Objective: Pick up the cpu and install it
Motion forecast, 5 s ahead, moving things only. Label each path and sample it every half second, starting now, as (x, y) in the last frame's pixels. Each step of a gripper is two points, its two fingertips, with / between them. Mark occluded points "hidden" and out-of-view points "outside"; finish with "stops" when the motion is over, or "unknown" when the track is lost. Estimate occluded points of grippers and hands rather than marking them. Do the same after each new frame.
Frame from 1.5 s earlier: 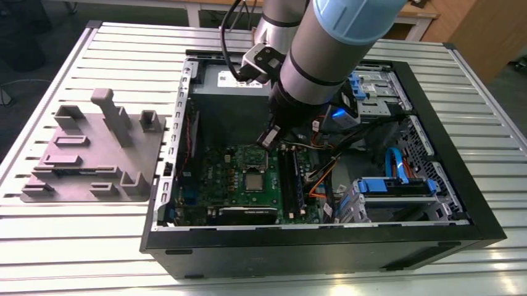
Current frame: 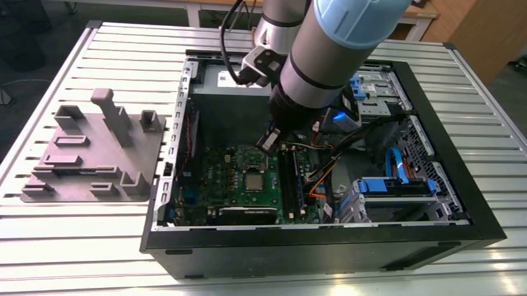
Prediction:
metal CPU socket load plate: (254, 159) (254, 159) (254, 160) (254, 161) (254, 161) (254, 162) (254, 163) (254, 165) (254, 171) (254, 177) (254, 183)

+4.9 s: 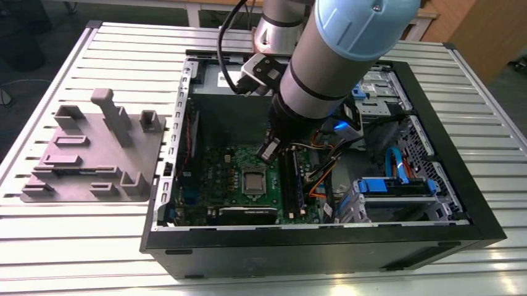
gripper: (274, 156)/(274, 157) (274, 156)/(274, 157) (274, 156)/(274, 157) (269, 158)/(269, 159) (268, 165)/(268, 166) (268, 165)/(268, 166) (268, 165)/(268, 166) (269, 166)/(268, 166) (274, 165)/(274, 165) (281, 162)/(281, 162) (282, 155)/(281, 155)

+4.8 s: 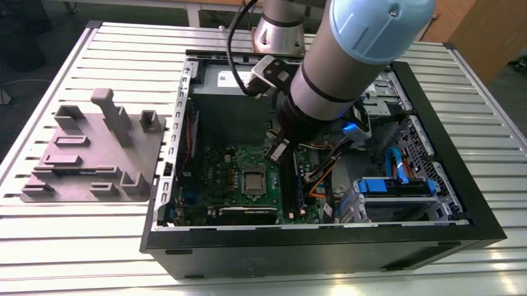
gripper: (281, 158)/(281, 158) (283, 151)/(283, 151) (284, 149)/(284, 149) (284, 146)/(284, 146) (282, 144)/(281, 144) (280, 145)/(280, 145) stops

